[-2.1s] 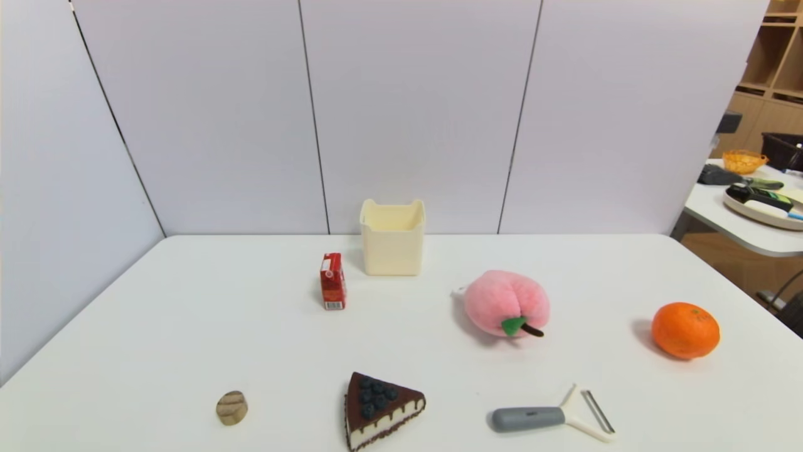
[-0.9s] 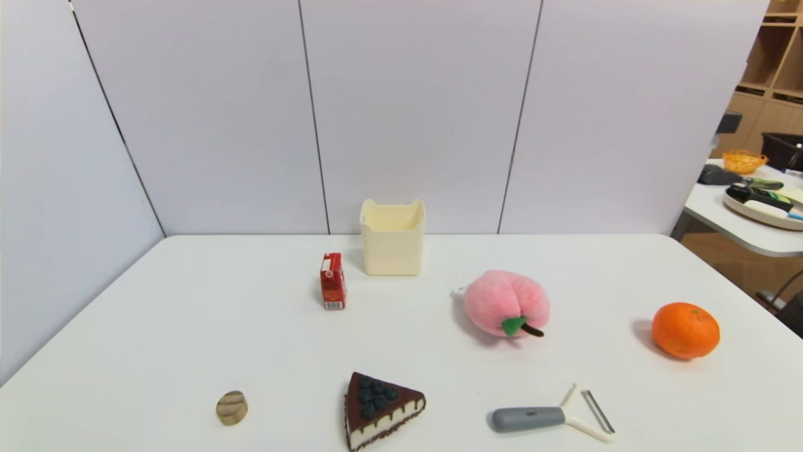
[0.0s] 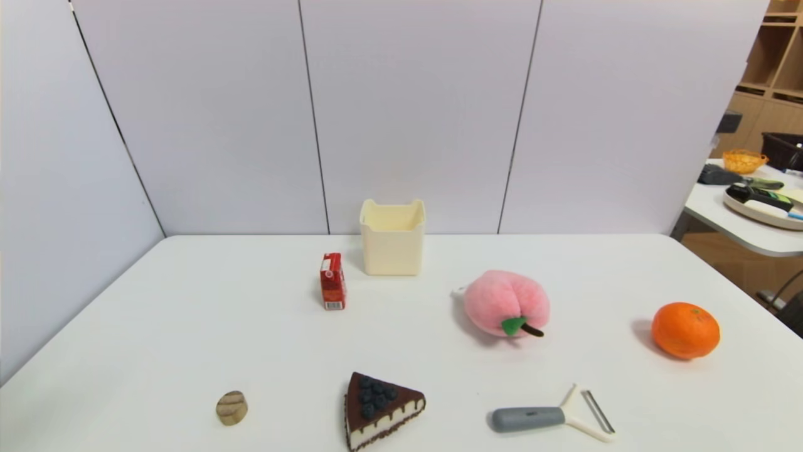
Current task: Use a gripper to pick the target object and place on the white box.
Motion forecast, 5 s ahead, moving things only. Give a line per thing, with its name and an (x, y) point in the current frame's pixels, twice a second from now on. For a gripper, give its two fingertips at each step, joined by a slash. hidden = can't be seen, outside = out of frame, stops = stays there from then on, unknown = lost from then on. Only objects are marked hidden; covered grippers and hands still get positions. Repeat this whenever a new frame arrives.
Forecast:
small round wooden piece: (232, 408) (232, 408) (232, 408) (232, 408) (232, 408) (232, 408) (232, 409) (235, 396) (245, 367) (254, 337) hidden
robot's left gripper: outside (87, 265)/(148, 300) (144, 341)/(193, 382) (193, 364)/(237, 406) (203, 379)/(245, 421) (206, 390)/(248, 432) (216, 384)/(257, 425) (228, 395)/(247, 414) (234, 395)/(245, 407) (252, 337)/(264, 347) (268, 241)/(282, 249)

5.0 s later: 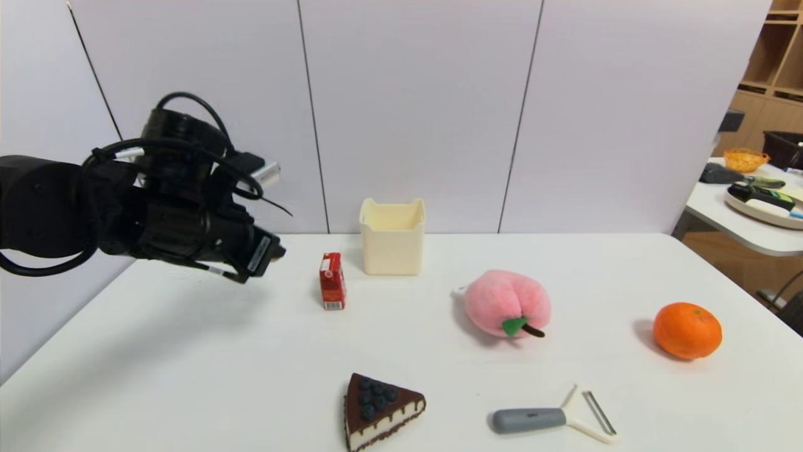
small round wooden piece: hidden (318, 158) (376, 156) hidden hidden hidden hidden hidden hidden hidden hidden
robot's left gripper: (268, 241)/(282, 249) (316, 148)/(329, 154) (374, 149)/(385, 155) (390, 203)/(401, 208) (393, 206)/(403, 211) (391, 197)/(416, 211) (375, 157)/(411, 175) (303, 129)/(355, 149) (144, 200)/(224, 223) outside/(74, 259) outside

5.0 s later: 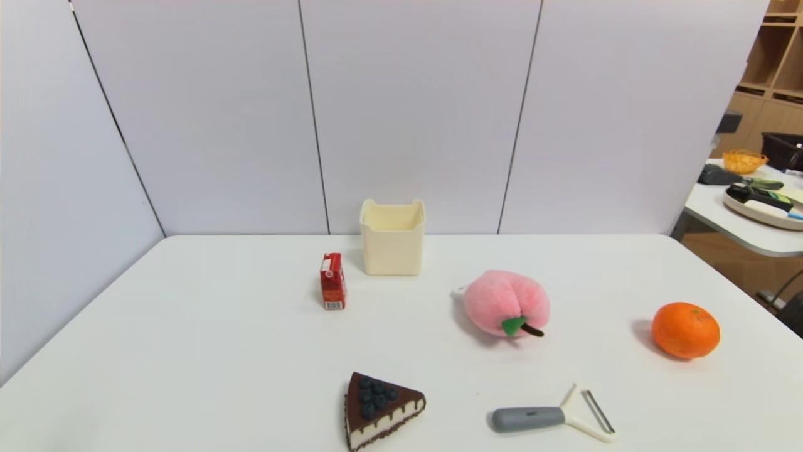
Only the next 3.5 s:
robot's left gripper: outside outside/(13, 428) outside outside stops

